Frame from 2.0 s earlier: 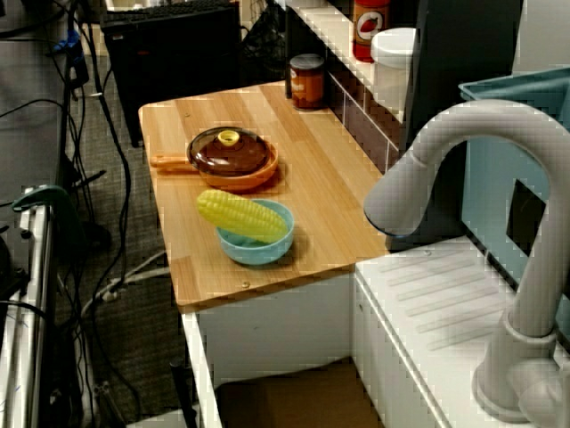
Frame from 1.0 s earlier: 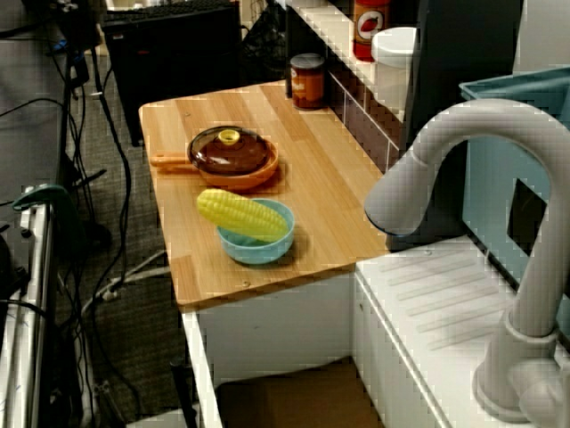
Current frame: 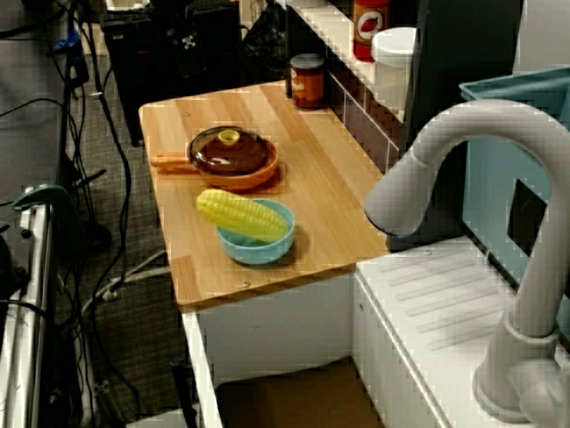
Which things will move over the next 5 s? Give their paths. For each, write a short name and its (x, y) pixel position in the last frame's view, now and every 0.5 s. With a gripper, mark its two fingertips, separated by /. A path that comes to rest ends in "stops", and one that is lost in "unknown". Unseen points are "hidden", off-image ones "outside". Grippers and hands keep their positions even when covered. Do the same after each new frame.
black robot gripper: (193, 74)/(184, 57) (191, 80)/(182, 62) (190, 85)/(181, 67) (191, 95)/(182, 77) (194, 107)/(184, 88) (209, 123)/(199, 103) (217, 138)/(207, 117) (222, 143)/(212, 122) (235, 155)/(224, 133) (233, 154)/(223, 133) (231, 153)/(222, 132)

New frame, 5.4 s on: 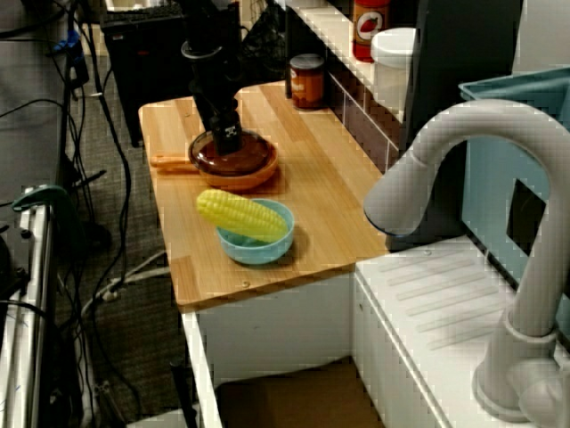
glass lid with yellow knob: (230, 152) (230, 152) (231, 152) (230, 152) (230, 152) (230, 152) (226, 146) (222, 139) (218, 131) (215, 110) (223, 95)
black robot gripper: (229, 152)/(222, 132) (233, 152)/(225, 133) (236, 151)/(228, 133) (237, 150)/(229, 134) (237, 151)/(230, 136) (238, 152)/(230, 138) (232, 145)/(226, 132) (225, 136)/(219, 124) (217, 128)/(213, 117) (214, 107)/(210, 97) (220, 92)/(216, 82)

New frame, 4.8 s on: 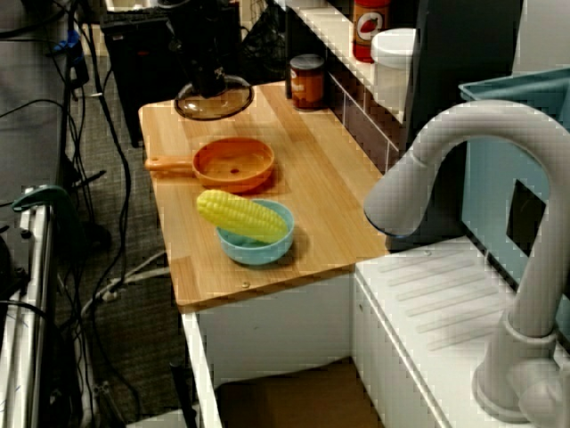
glass lid with yellow knob: (214, 97) (222, 93) (223, 94) (224, 103) (224, 115) (226, 124) (237, 125) stops
black robot gripper: (212, 95)/(208, 85) (220, 91)/(216, 81) (220, 91)/(217, 82) (222, 99)/(217, 89) (223, 109)/(214, 97) (224, 118)/(211, 103) (226, 122)/(207, 103) (227, 122)/(209, 104) (237, 127)/(219, 108) (240, 131)/(224, 110) (241, 137)/(226, 116)

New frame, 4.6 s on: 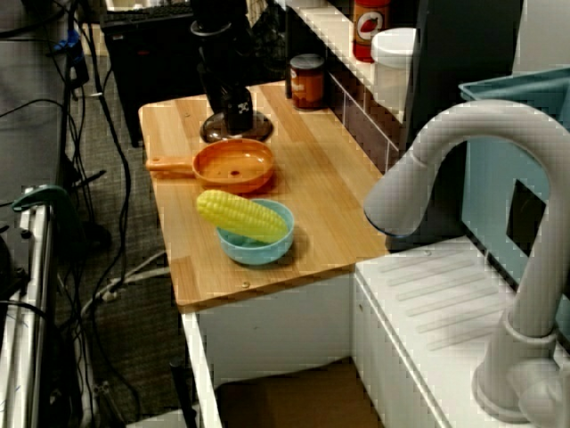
black robot gripper: (240, 131)/(224, 111) (241, 139)/(227, 117) (243, 146)/(230, 124) (240, 155)/(229, 132) (233, 166)/(224, 141) (227, 178)/(221, 152) (225, 196)/(219, 169) (222, 210)/(218, 182) (225, 214)/(222, 185) stops

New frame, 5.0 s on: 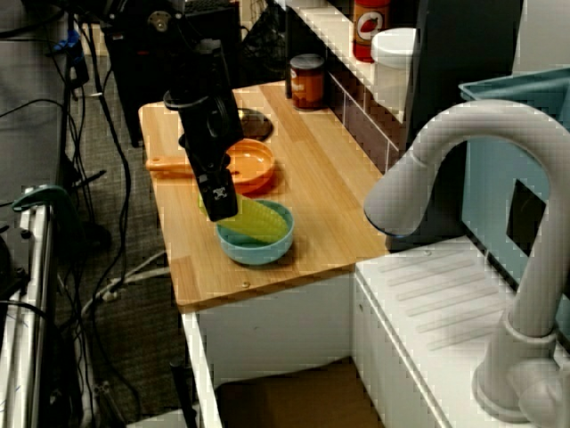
yellow toy corn cob: (242, 215) (244, 213) (245, 212) (240, 204) (231, 173) (223, 141) (222, 120) (223, 120) (222, 131) (218, 145) (215, 153)
black robot gripper: (223, 218)/(220, 189) (219, 227)/(221, 192) (217, 229)/(221, 193) (212, 220)/(216, 184) (203, 186)/(208, 152) (194, 152)/(199, 120) (195, 133)/(200, 102) (199, 134)/(203, 102) (199, 143)/(202, 112) (199, 149)/(200, 119) (199, 151)/(197, 123)

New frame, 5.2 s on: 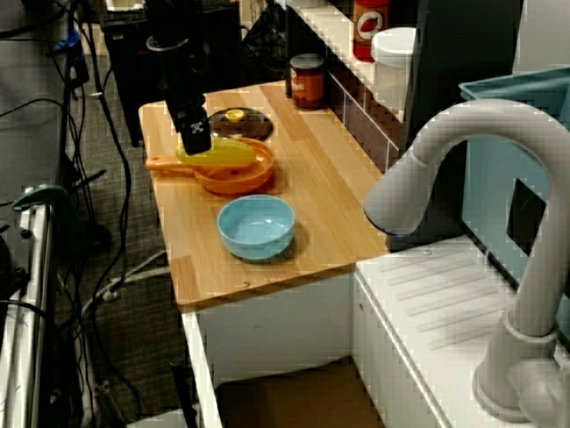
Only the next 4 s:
black robot gripper: (198, 152)/(196, 124) (206, 157)/(202, 129) (231, 169)/(224, 143) (257, 201)/(250, 172) (260, 215)/(253, 185) (255, 216)/(249, 186) (251, 210)/(245, 181) (254, 210)/(248, 182) (255, 213)/(248, 186)

